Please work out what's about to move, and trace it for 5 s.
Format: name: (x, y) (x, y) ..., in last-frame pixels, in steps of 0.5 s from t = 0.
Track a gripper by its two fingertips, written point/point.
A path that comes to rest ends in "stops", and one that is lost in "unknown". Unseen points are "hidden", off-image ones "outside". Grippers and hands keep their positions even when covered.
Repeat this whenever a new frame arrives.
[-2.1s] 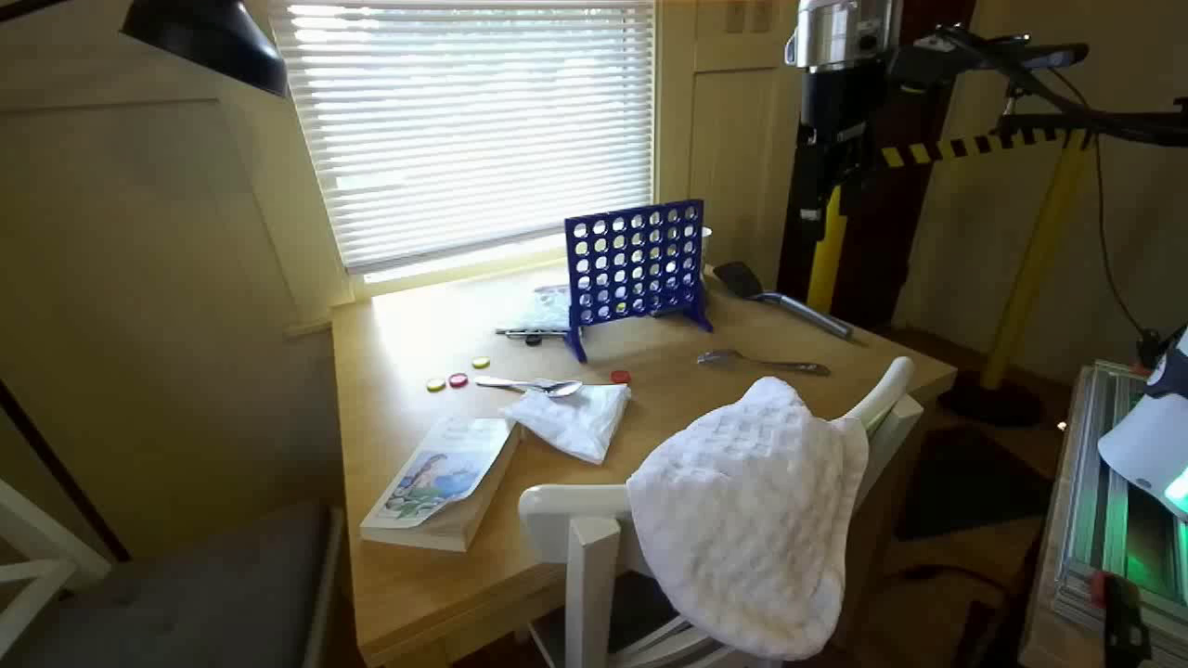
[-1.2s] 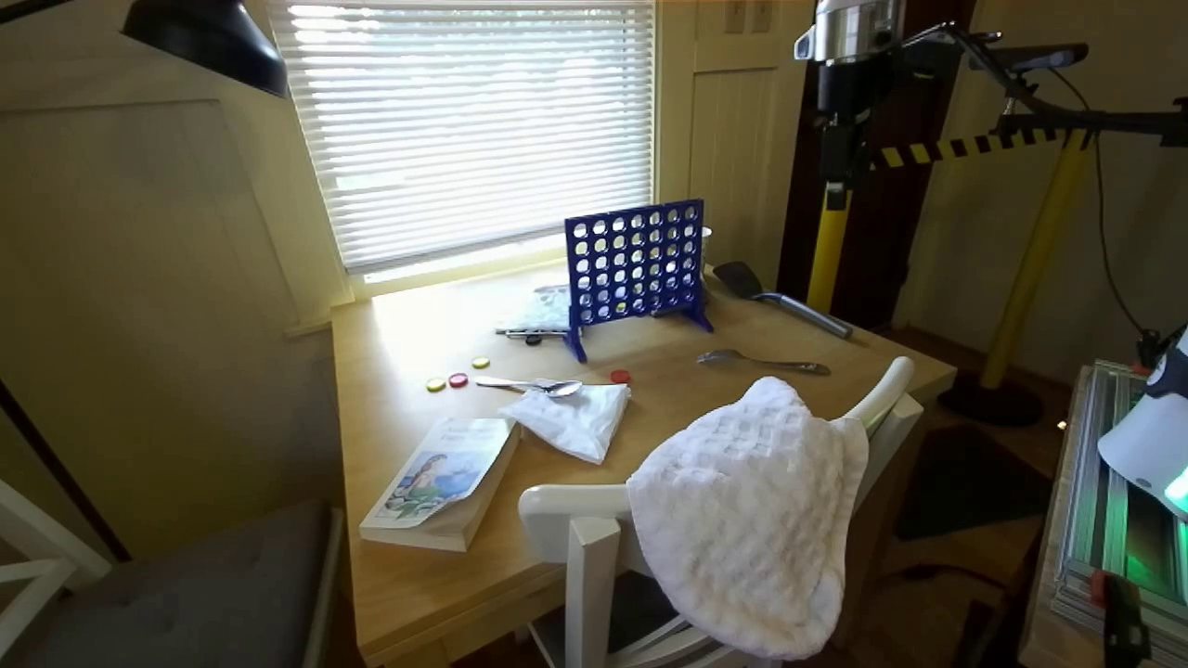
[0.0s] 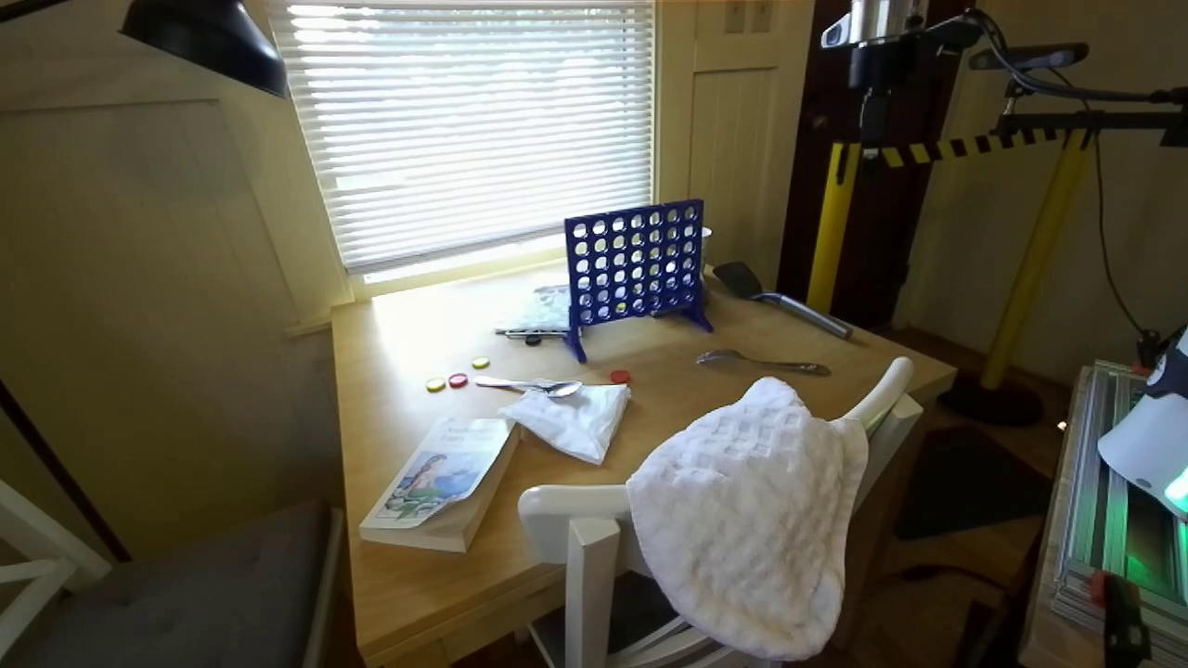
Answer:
gripper: (870, 164)/(868, 174) (838, 153)/(848, 166) (802, 123)/(826, 137) (771, 146)/(791, 161) (766, 150)/(785, 166) (741, 178)/(758, 193) (713, 215)/(730, 228) (715, 234)/(729, 243) (700, 222)/(716, 231) (707, 241)/(721, 247) (714, 250)/(717, 251)

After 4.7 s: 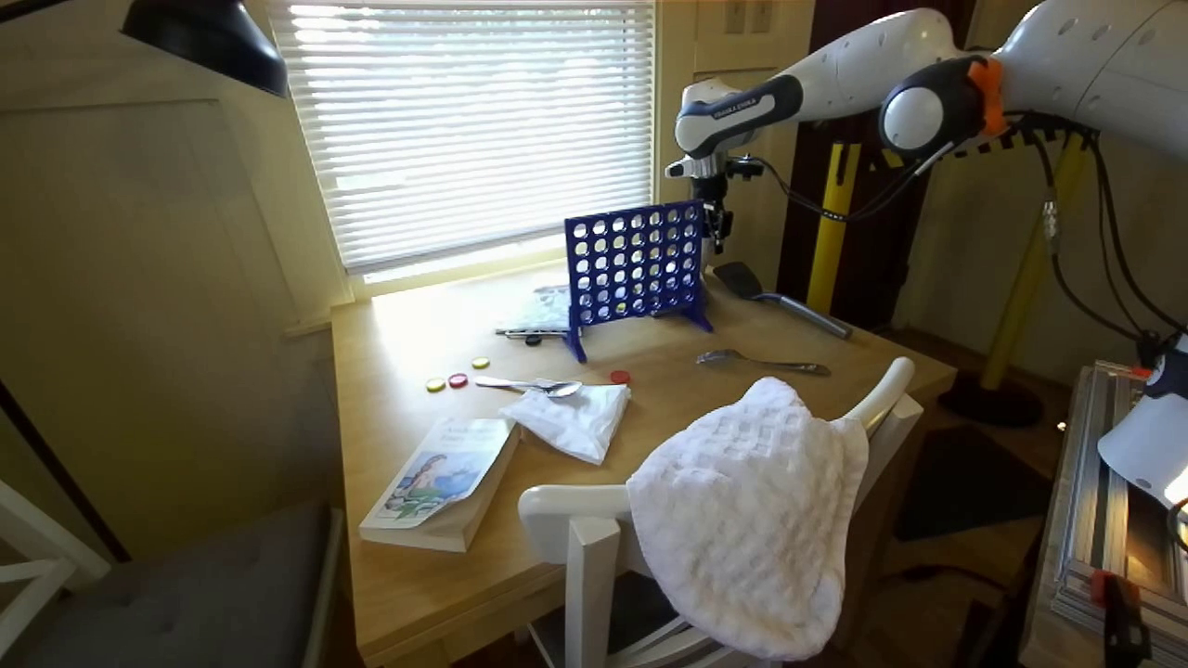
patterned paper cup: (689, 256) (694, 254) (692, 225) (718, 198) (712, 188) (697, 191) (688, 189) (675, 182) (665, 174) (668, 159) (674, 109)
gripper: (710, 248)/(721, 252) (714, 247)/(715, 247) (706, 211)/(707, 212) (738, 187)/(740, 186) (736, 169)/(738, 169) (709, 184)/(710, 184) (703, 182)/(704, 182) (672, 176)/(672, 176) (658, 167)/(657, 167) (662, 159)/(660, 160) (654, 80)/(651, 81)

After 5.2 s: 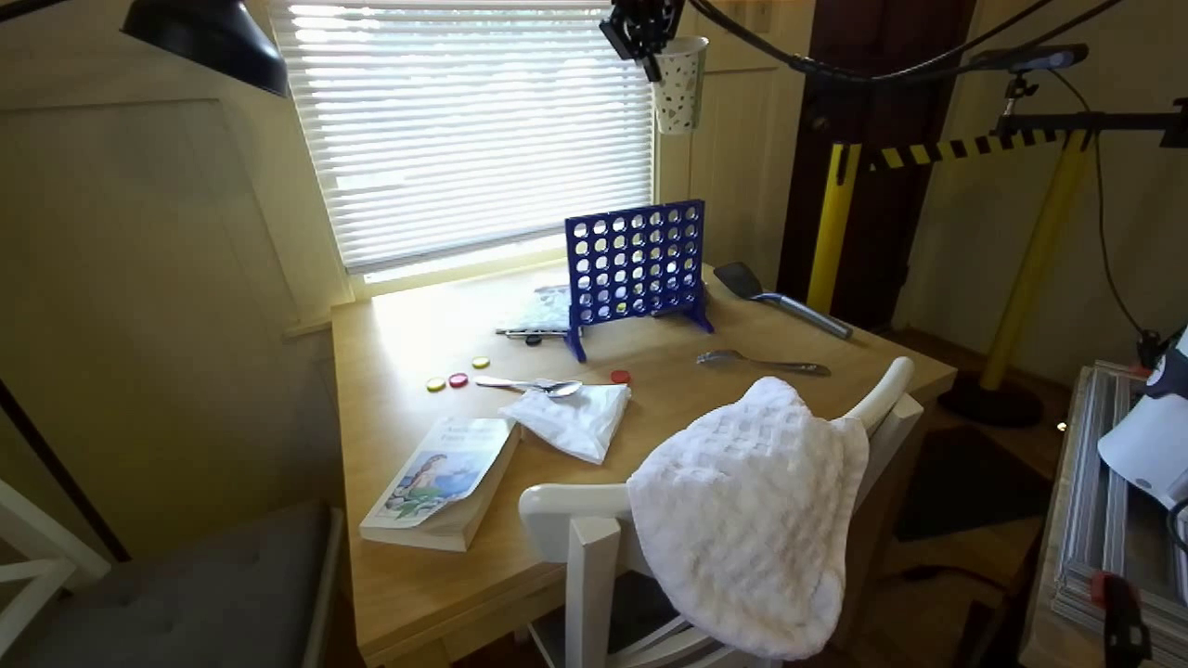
patterned paper cup: (678, 85) (721, 130) (804, 176) (834, 189) (863, 209) (887, 228) (832, 219) (768, 220) (788, 232) (782, 229) (769, 217)
gripper: (661, 80)/(658, 82) (702, 121)/(699, 123) (803, 174)/(801, 175) (823, 185)/(822, 186) (871, 221)/(872, 222) (895, 226)/(896, 227) (837, 216)/(839, 217) (777, 220)/(780, 220) (803, 233)/(806, 232) (782, 214)/(784, 213) (779, 192)/(781, 190)

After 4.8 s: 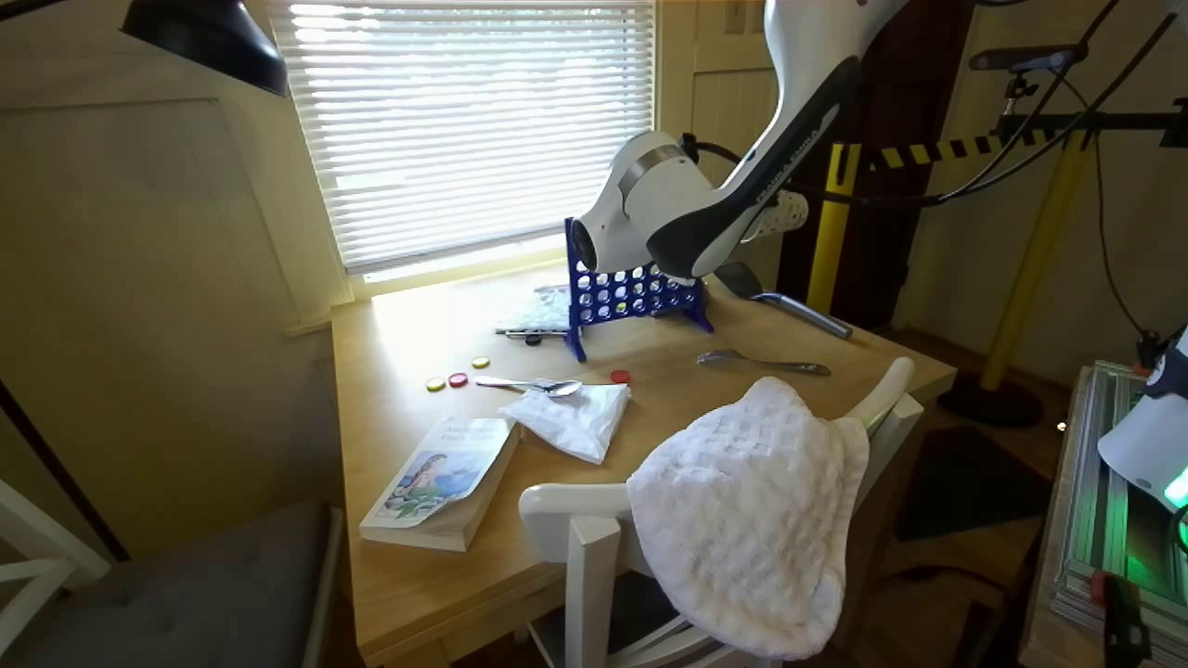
patterned paper cup: (769, 217) hidden hidden (787, 173) (798, 194) (784, 204) (766, 212) (733, 223) (645, 247) (568, 272) (521, 287)
gripper: (772, 199)/(774, 198) (788, 187)/(789, 185) (784, 172)/(786, 171) (787, 159)/(789, 157) (802, 167)/(804, 165) (811, 180)/(813, 179) (789, 187)/(791, 186) (739, 209)/(741, 208) (664, 232)/(667, 232) (578, 257)/(581, 257) (547, 285)/(550, 286)

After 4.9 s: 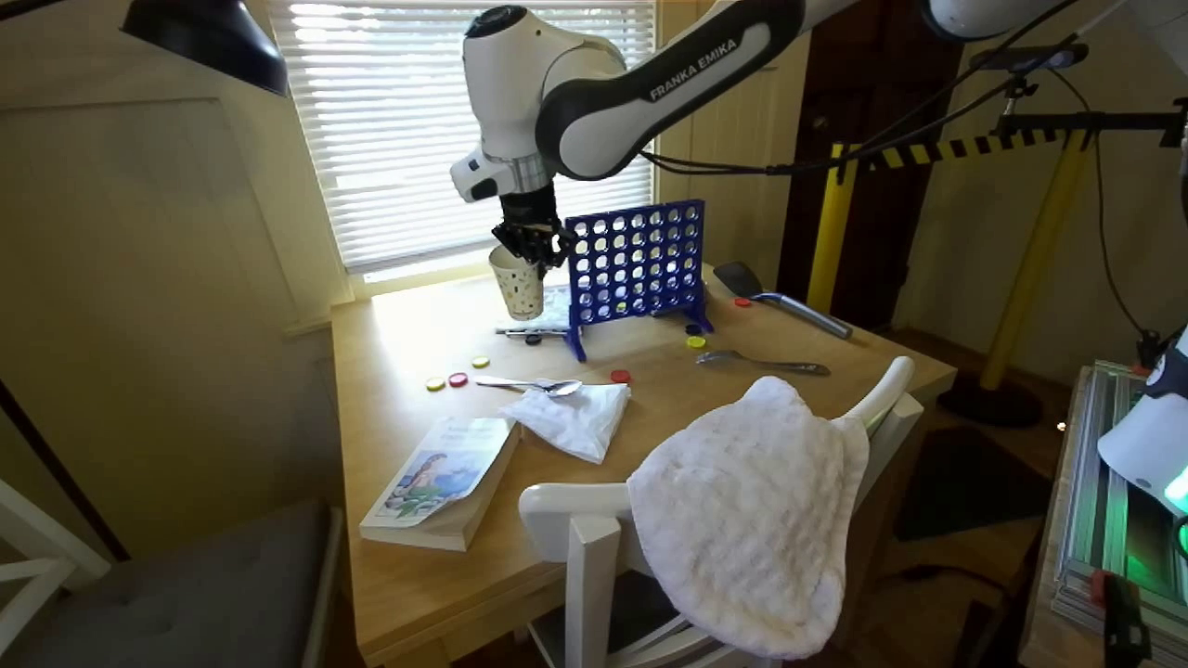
patterned paper cup: (518, 282) (529, 300) (540, 317) (538, 323) stops
gripper: (542, 274)/(544, 275) (561, 298)/(563, 299) (564, 305)/(567, 305) (558, 311)/(563, 311) (538, 316)/(569, 313) (512, 291)/(564, 281) (534, 259)/(589, 246) (580, 238)/(628, 240) (603, 228)/(649, 233) (616, 275)/(650, 304) (691, 307)/(711, 362)

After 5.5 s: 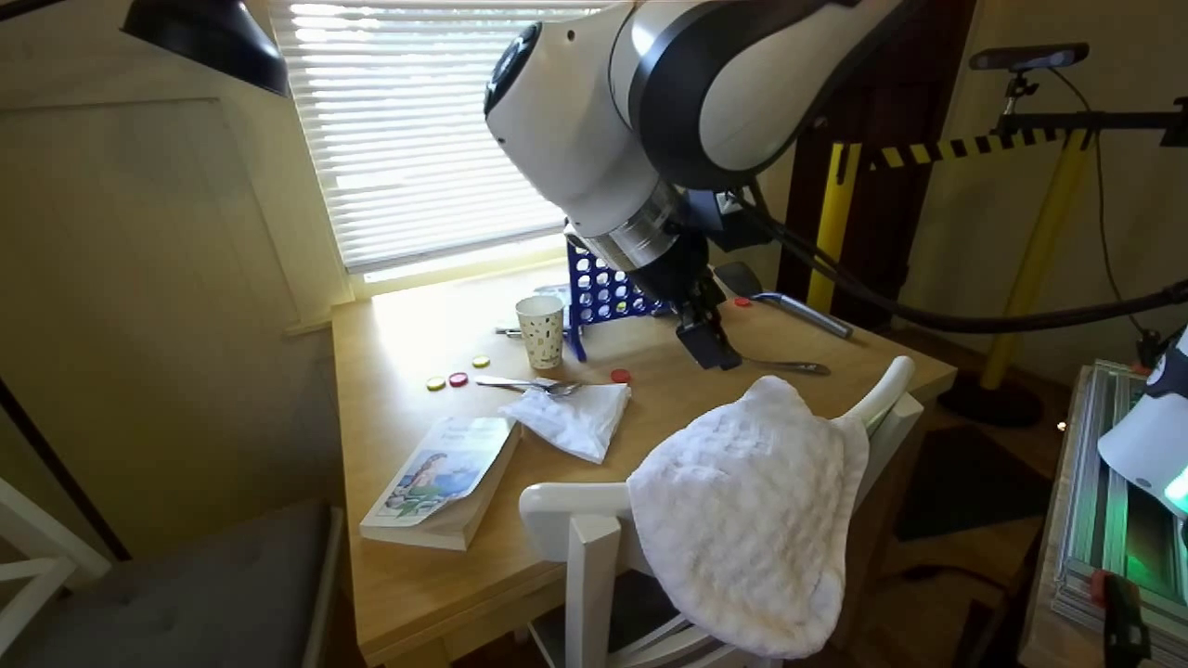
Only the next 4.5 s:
gripper: (717, 301)/(730, 360) (736, 281)/(727, 326) (795, 275)/(774, 307) (785, 271)/(753, 295) (749, 273)/(705, 281) (741, 300)/(696, 305) (738, 310)/(693, 316) (717, 323)/(674, 331) (712, 332)/(669, 340) (713, 331)/(671, 340)

